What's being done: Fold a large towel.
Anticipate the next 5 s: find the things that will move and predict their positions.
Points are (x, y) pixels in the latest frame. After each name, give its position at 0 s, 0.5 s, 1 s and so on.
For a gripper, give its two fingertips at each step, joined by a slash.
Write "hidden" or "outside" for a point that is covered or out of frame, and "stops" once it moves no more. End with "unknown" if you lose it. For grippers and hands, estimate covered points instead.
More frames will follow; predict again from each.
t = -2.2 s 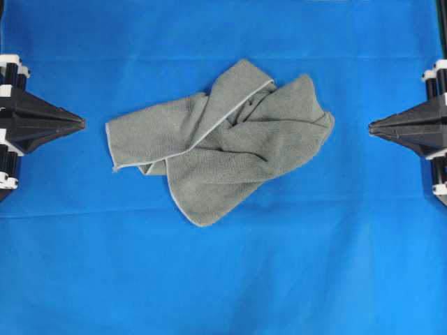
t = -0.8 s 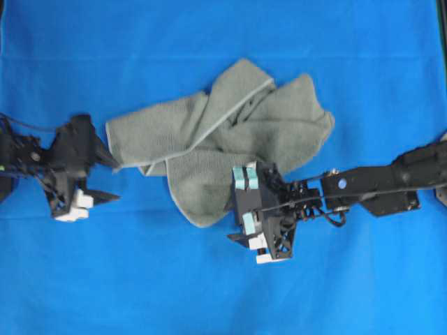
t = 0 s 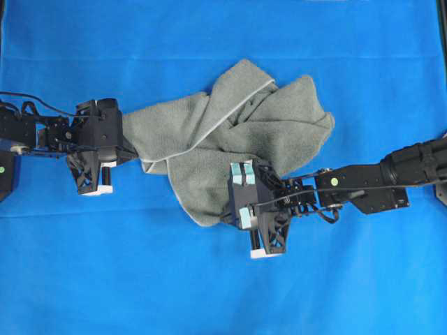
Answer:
grey towel: (226, 140) (218, 142) (211, 145) (222, 93) (236, 59) (231, 123) (228, 165) (234, 126) (240, 116) (237, 136) (233, 161)
robot's left gripper: (129, 155)/(129, 160) (130, 137)/(130, 143) (109, 91)/(110, 98) outside outside outside outside outside outside (118, 95)/(120, 98) (120, 190)/(122, 193)
robot's right gripper: (221, 224)/(220, 212) (228, 238)/(226, 223) (291, 215)/(286, 196) (350, 75)/(352, 55) outside outside outside/(445, 74) (380, 6)/outside (394, 4)/outside (369, 144)/(374, 134) (362, 223)/(363, 211)

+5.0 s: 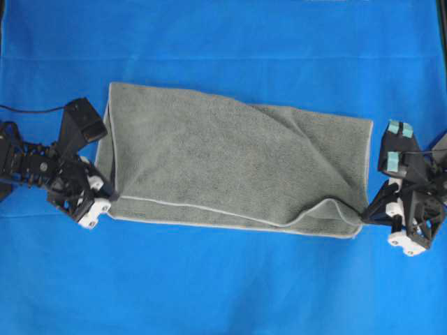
grey towel: (233, 161) (232, 163) (232, 163) (232, 163) (230, 162) (227, 160) (227, 149) (234, 126) (245, 130) (258, 135) (337, 147)
robot's left gripper: (120, 190)/(122, 194) (106, 199)/(109, 203) (97, 173)/(110, 196) (109, 99)/(124, 125) (128, 81)/(143, 114) (125, 86)/(131, 100) (124, 81)/(126, 87) (117, 86)/(119, 93) (137, 182)/(136, 190) (214, 286)/(212, 296) (341, 328)/outside
robot's right gripper: (362, 223)/(363, 211) (359, 226)/(360, 214) (352, 238)/(354, 197) (343, 153)/(359, 115) (333, 132)/(351, 99) (342, 125)/(348, 113) (345, 121)/(351, 109) (362, 106)/(367, 91) (335, 16)/(343, 3) outside outside

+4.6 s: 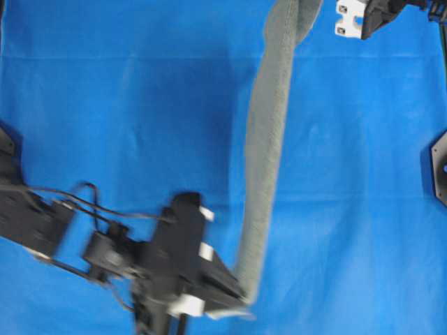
grey towel: (269, 143) (360, 149) (303, 167) (261, 171) (254, 172) (247, 170) (241, 170) (237, 171) stops
robot's left gripper: (240, 299)/(238, 309) (367, 334)/outside (275, 300)/(276, 308) (194, 282)/(195, 288) (200, 269)/(203, 280) (196, 251)/(206, 291) (165, 213)/(167, 259) (155, 131)/(151, 182) (172, 59)/(182, 101) (185, 16)/(205, 44) (194, 24)/(207, 41)
robot's right gripper: outside outside (294, 9)/outside (221, 23)/(228, 12) (219, 33)/(226, 19) (214, 48)/(230, 6) (265, 68)/(281, 18) (334, 93)/(347, 42) (317, 59)/(338, 18) (289, 57)/(309, 24) (282, 57)/(296, 33)

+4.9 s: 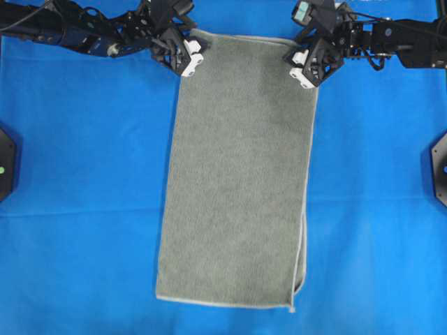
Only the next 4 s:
grey towel: (237, 171) (241, 151) (242, 159) (239, 186) (239, 200) (238, 207) stops
robot's left gripper: (193, 22)/(209, 43) (199, 24)/(203, 28) outside/(206, 6) (190, 148)/(190, 155) (178, 226)/(178, 232) (176, 253)/(176, 260) (177, 244)/(174, 283) (162, 245)/(152, 292) (106, 185)/(86, 236)
robot's right gripper: (281, 59)/(298, 31) (289, 41)/(295, 30) (299, 15)/(308, 3) (303, 132)/(307, 117) (291, 213)/(292, 198) (287, 238)/(288, 222) (281, 259)/(284, 214) (303, 264)/(303, 214) (370, 177)/(377, 123)

